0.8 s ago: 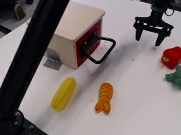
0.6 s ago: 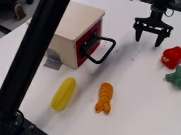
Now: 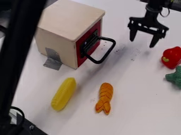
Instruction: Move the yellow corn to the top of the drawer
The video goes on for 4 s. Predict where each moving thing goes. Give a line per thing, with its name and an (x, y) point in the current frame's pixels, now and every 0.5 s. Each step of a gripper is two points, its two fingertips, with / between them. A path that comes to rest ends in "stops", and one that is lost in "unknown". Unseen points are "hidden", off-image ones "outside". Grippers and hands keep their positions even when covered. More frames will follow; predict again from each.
yellow toy corn: (64, 94) (64, 94) (64, 94) (64, 94) (68, 97) (66, 90) (70, 65) (75, 40) (79, 15)
black robot gripper: (132, 41)/(151, 47) (122, 33)/(145, 39) (90, 54)/(113, 61) (62, 76)/(84, 84) (56, 95)/(78, 103) (59, 89)/(76, 95) (64, 64)/(80, 70) (68, 39)/(84, 45) (73, 15)/(88, 21)

